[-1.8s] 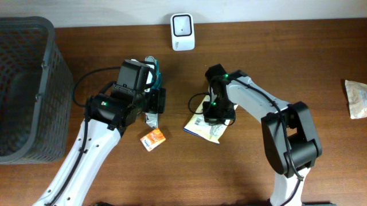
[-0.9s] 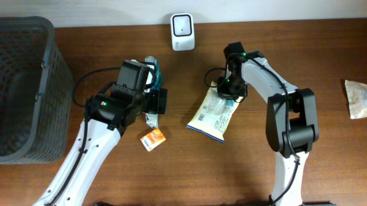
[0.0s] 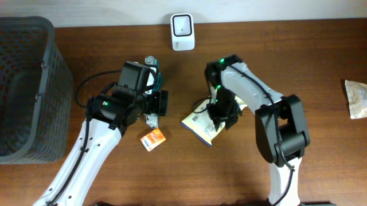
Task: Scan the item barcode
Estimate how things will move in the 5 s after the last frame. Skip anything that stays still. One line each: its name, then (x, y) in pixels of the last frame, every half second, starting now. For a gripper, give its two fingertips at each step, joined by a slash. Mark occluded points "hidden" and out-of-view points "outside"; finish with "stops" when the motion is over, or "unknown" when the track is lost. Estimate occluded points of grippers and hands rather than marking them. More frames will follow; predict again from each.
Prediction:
yellow snack bag: (213, 116) (209, 109) (205, 102) (202, 96) (203, 97) stops
robot's left gripper: (141, 97)/(166, 99) (134, 97)/(162, 97) (133, 98)/(162, 98) (132, 99)/(162, 99) stops
robot's right gripper: (217, 130)/(225, 129) (198, 116)/(206, 117) (194, 81)/(203, 83) (213, 85)/(219, 86) (221, 106)/(229, 107) (207, 95)/(211, 96) (189, 94)/(192, 95) (187, 96)/(191, 96) (185, 89)/(192, 90) (223, 94)/(226, 95) (224, 95)/(239, 97)

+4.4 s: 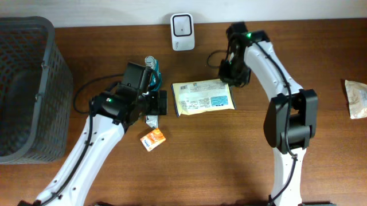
robot's right gripper: (224, 86)/(228, 87) (227, 100)/(236, 102) (226, 78)/(254, 83) (251, 71)/(279, 78) (252, 67)/(280, 73) (235, 87)/(260, 90) (233, 86)/(256, 90) (224, 86)/(248, 88) (221, 95)/(240, 96) stops

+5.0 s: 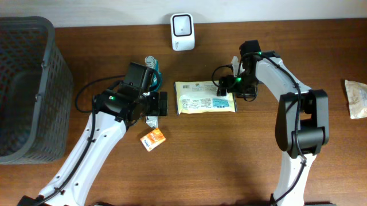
yellow snack bag: (205, 97) (213, 90) (221, 84) (220, 84) (208, 89) (207, 88) (223, 82) (253, 83) hidden hidden hidden
robot's right gripper: (219, 94)/(238, 96) (228, 95)/(228, 95) (246, 77)/(246, 77) (243, 82)/(243, 82) (230, 90)/(230, 90) (233, 82)/(233, 82) (238, 78)/(238, 78) (285, 61)/(285, 61) (239, 80)/(239, 80) (285, 68)/(285, 68) (266, 83)/(266, 83)

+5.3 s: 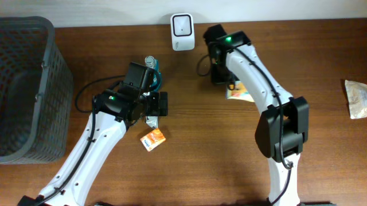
yellow snack bag: (248, 89) (235, 92) (232, 93) (223, 93) (211, 93) (199, 93) (198, 93) (198, 93) (204, 88) (218, 72) (232, 55)
robot's right gripper: (225, 82)/(226, 82) (196, 84)/(213, 85) (254, 82)/(254, 82) (218, 92)/(218, 92) (212, 83)/(222, 84) (200, 84)/(218, 70) (195, 93)/(204, 74) (193, 103)/(198, 85) (196, 93)/(197, 91) (223, 73)/(223, 73) (233, 45)/(233, 46)

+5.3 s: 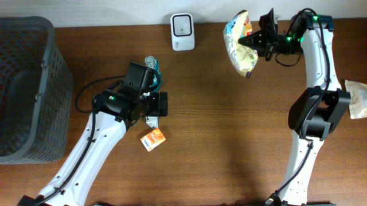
yellow snack bag: (241, 44) (214, 29) (194, 21) (192, 19) (249, 22) (352, 63) (349, 67) (346, 71) (344, 74) stops
robot's left gripper: (134, 103)/(163, 103) (134, 103)/(163, 103) (134, 103)/(163, 103) (134, 103)/(163, 103) (134, 103)/(163, 103) (134, 103)/(163, 103) (134, 103)/(163, 103) (134, 103)/(163, 103) (134, 100)/(164, 100) (101, 100)/(130, 92) (99, 105)/(125, 98)
robot's right gripper: (238, 42)/(238, 42) (216, 24)/(216, 24) (195, 3)/(195, 3) (186, 17)/(187, 17) (267, 1)/(267, 1) outside outside outside (303, 40)/(322, 60) (247, 43)/(272, 52) (190, 57)/(214, 57)

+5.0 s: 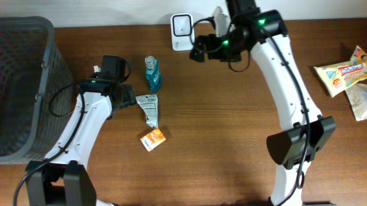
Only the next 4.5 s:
small silver packet: (149, 109) (149, 109) (149, 109) (149, 109) (149, 109) (149, 109) (149, 109) (150, 112) (163, 112) (184, 105)
robot's left gripper: (99, 105)/(125, 98) (105, 107)/(127, 99) (96, 113)/(122, 102) (90, 114)/(116, 101) (80, 117)/(105, 101) (80, 118)/(104, 101) (79, 120)/(103, 103) (72, 124)/(94, 105) stops
robot's right gripper: (190, 57)/(214, 57) (184, 73)/(208, 67) (170, 97)/(189, 90) (146, 108)/(164, 104) (147, 107)/(164, 106) (144, 114)/(160, 111) (143, 117)/(159, 113) (145, 117)/(158, 114) (156, 118)/(161, 116) (190, 103)/(195, 103)

